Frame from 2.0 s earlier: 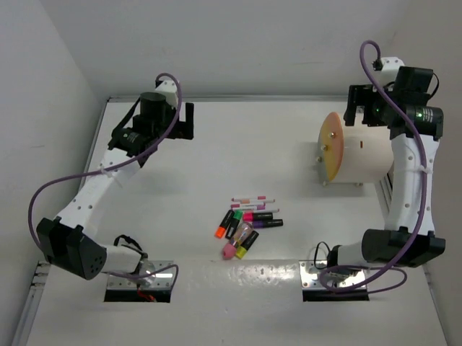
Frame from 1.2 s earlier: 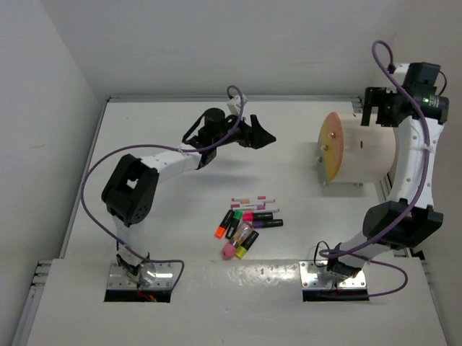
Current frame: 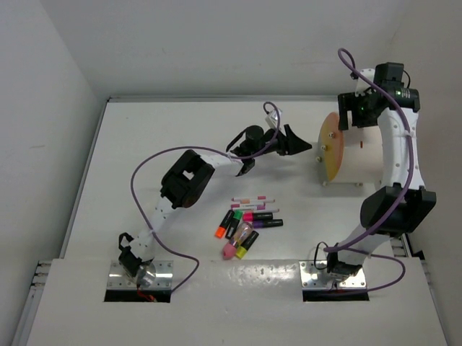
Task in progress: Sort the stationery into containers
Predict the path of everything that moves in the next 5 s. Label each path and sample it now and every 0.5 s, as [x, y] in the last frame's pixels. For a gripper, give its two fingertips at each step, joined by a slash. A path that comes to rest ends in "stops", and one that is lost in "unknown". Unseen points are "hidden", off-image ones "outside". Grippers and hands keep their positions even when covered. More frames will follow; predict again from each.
grey-green drawer: [334, 157] [334, 157] [334, 157] [334, 157] [335, 157] [335, 157] [335, 157] [334, 157] [331, 157] [324, 157] [314, 156]
robot's left gripper: [303, 146]/[312, 146] [304, 155]/[311, 154] [309, 160]/[316, 159] [316, 161]/[322, 159] [317, 160]/[322, 158] [319, 161]/[321, 161] [318, 161]/[322, 159] [319, 160]/[322, 159] [314, 161]/[317, 159] [305, 160]/[308, 159] [290, 158]/[292, 156]
robot's right gripper: [340, 128]/[363, 124] [341, 127]/[356, 125] [340, 126]/[354, 124] [341, 127]/[352, 125] [340, 128]/[350, 126] [340, 129]/[349, 127] [340, 129]/[349, 128] [340, 129]/[349, 128] [340, 129]/[347, 128] stops

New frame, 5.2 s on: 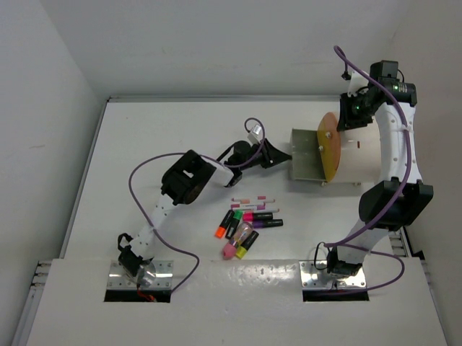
orange highlighter: [224, 223] [224, 223] [224, 223] [224, 223] [224, 223] [224, 223] [223, 221] [225, 203] [261, 163] [305, 140] [310, 147]
robot's left gripper: [287, 158]/[290, 156] [277, 162]/[286, 155] [247, 142]/[263, 143] [204, 147]/[220, 155] [201, 195]/[215, 206] [216, 211]/[229, 224] [223, 218]/[230, 225] [220, 216]/[225, 220] [263, 142]/[269, 145] [306, 146]/[310, 148] [311, 135]/[321, 140]
robot's right gripper: [340, 129]/[344, 129] [339, 129]/[344, 129] [334, 130]/[354, 127] [325, 138]/[341, 127] [314, 173]/[325, 165] [309, 191]/[319, 181] [308, 198]/[317, 186] [306, 201]/[314, 189] [307, 197]/[317, 187] [308, 170]/[321, 161] [310, 175]/[323, 166]

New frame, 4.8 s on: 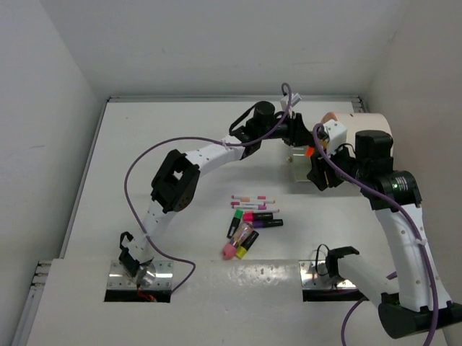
orange highlighter: [313, 142] [308, 153] [307, 163] [307, 163] [307, 163] [307, 163] [307, 163] [307, 163] [307, 163] [308, 165] hidden
purple highlighter: [268, 223] [268, 223] [268, 223] [268, 223] [269, 224] [272, 225] [281, 180] [297, 151] [306, 149] [308, 157] hidden
robot's left gripper: [314, 139]/[318, 141] [300, 127]/[312, 132] [197, 101]/[215, 102] [162, 133]/[181, 130] [163, 134]/[180, 131] [163, 134]/[181, 130] [177, 139]/[198, 138] [190, 163]/[213, 168] [193, 170]/[216, 177] [215, 196]/[233, 208] [228, 213]/[244, 226]
robot's right gripper: [308, 174]/[321, 166] [310, 175]/[320, 167] [280, 209]/[283, 200] [262, 222]/[264, 214] [262, 231]/[263, 221] [262, 226]/[262, 222] [260, 179]/[263, 174] [296, 144]/[300, 141] [300, 143]/[311, 137] [290, 148]/[301, 143] [292, 180]/[301, 175]

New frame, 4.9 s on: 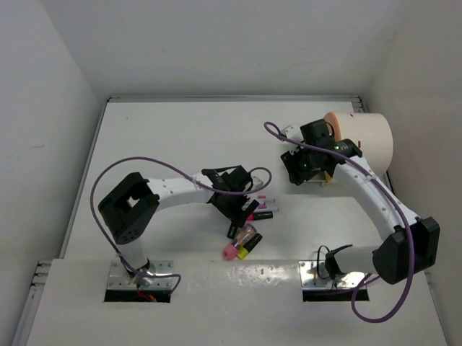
green highlighter: [235, 224] [233, 224] [227, 219] [246, 174] [289, 148] [310, 151] [302, 159] stops
robot's left gripper: [226, 212]/[243, 226] [229, 214]/[240, 223] [228, 215]/[234, 220] [243, 158]/[249, 162] [297, 140]/[302, 142] [307, 143]/[318, 149] [269, 113]/[284, 118] [205, 121]/[222, 127] [198, 134]/[214, 137] stops
robot's right gripper: [291, 179]/[300, 173] [295, 181]/[303, 176] [295, 182]/[303, 176] [293, 180]/[302, 175] [306, 142]/[318, 138] [308, 146]/[320, 142] [305, 152]/[311, 148] [271, 207]/[272, 202] [274, 222]/[276, 215] [276, 227]/[280, 216] [269, 220]/[272, 208]

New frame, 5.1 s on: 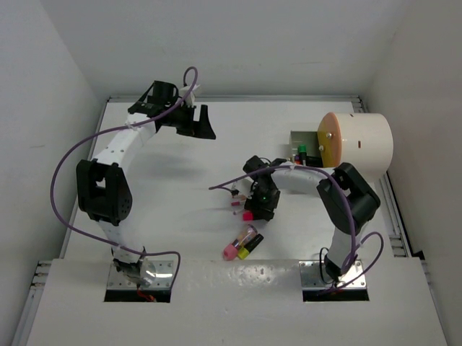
pink highlighter: [258, 216] [257, 217] [266, 198] [295, 155] [306, 156] [307, 161] stops
clear tube with pink cap: [240, 242] [240, 242] [240, 242] [240, 242] [240, 242] [240, 242] [240, 242] [240, 242] [239, 242] [231, 235] [219, 227]
robot's left gripper: [200, 134]/[215, 137] [197, 135]/[212, 136] [193, 140]/[209, 142] [202, 147]/[218, 154] [212, 165]/[224, 178] [244, 221]/[244, 228] [250, 230]/[250, 233] [253, 240]/[253, 240] [250, 243]/[246, 253] [251, 237]/[247, 252] [252, 235]/[252, 254]
robot's right gripper: [267, 219]/[270, 207] [258, 222]/[259, 213] [266, 204]/[268, 199] [296, 141]/[300, 138] [299, 148]/[312, 137] [299, 141]/[310, 136] [305, 147]/[316, 143] stops

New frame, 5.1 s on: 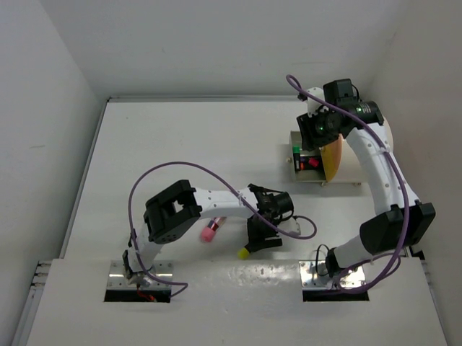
yellow highlighter: [252, 247] [249, 241] [252, 225] [277, 179] [301, 140] [307, 145] [305, 159] stops
clear tube with pink cap: [215, 224] [213, 223] [218, 226] [228, 233] [235, 238] [239, 241] [243, 244] stops
robot's left gripper: [254, 234]/[255, 252] [255, 232]/[256, 241] [255, 231]/[257, 238] [285, 156]/[290, 162] [304, 129]/[309, 130] [310, 128]/[314, 129] [303, 130]/[314, 133] [268, 126]/[270, 125] [273, 139]/[276, 139] [284, 157]/[286, 157] [297, 157]/[300, 157]
robot's right gripper: [304, 147]/[315, 142] [306, 146]/[317, 141] [307, 144]/[317, 139] [304, 115]/[315, 112] [327, 100]/[339, 98] [353, 111]/[366, 110] [350, 122]/[362, 121] [352, 124]/[359, 123] [348, 129]/[354, 128] [346, 129]/[353, 128] [343, 129]/[348, 129]

